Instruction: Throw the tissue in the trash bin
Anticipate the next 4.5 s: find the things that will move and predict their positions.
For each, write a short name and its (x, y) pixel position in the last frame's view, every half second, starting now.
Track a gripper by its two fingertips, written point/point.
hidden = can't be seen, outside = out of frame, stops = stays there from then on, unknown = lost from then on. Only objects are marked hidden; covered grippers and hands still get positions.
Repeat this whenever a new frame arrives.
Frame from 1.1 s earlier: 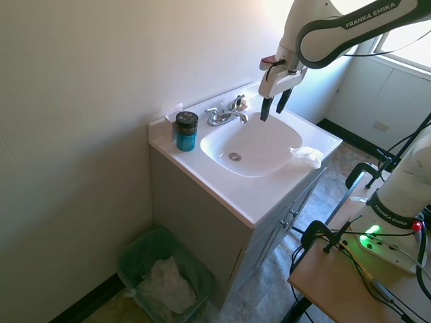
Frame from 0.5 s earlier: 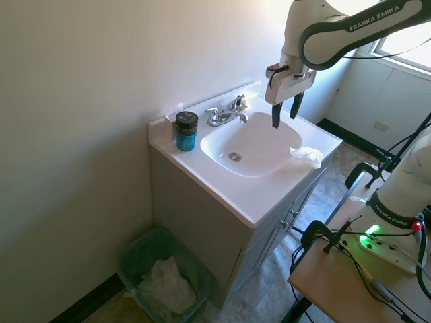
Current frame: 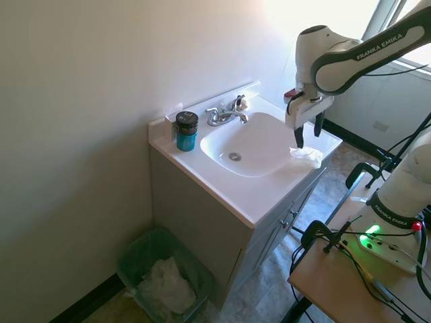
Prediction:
crumpled white tissue: (307, 156) (307, 156) (307, 156) (308, 156) (295, 154) (278, 150) (261, 147) (215, 174) (183, 213) (181, 225)
gripper: (315, 134)/(300, 145) (315, 145)/(300, 156) (315, 148)/(300, 158) (313, 149)/(302, 156) (309, 151)/(305, 154) (302, 148)/(302, 148) (265, 138)/(265, 138) (209, 167)/(209, 167) (179, 207)/(179, 207) (179, 219)/(178, 220)

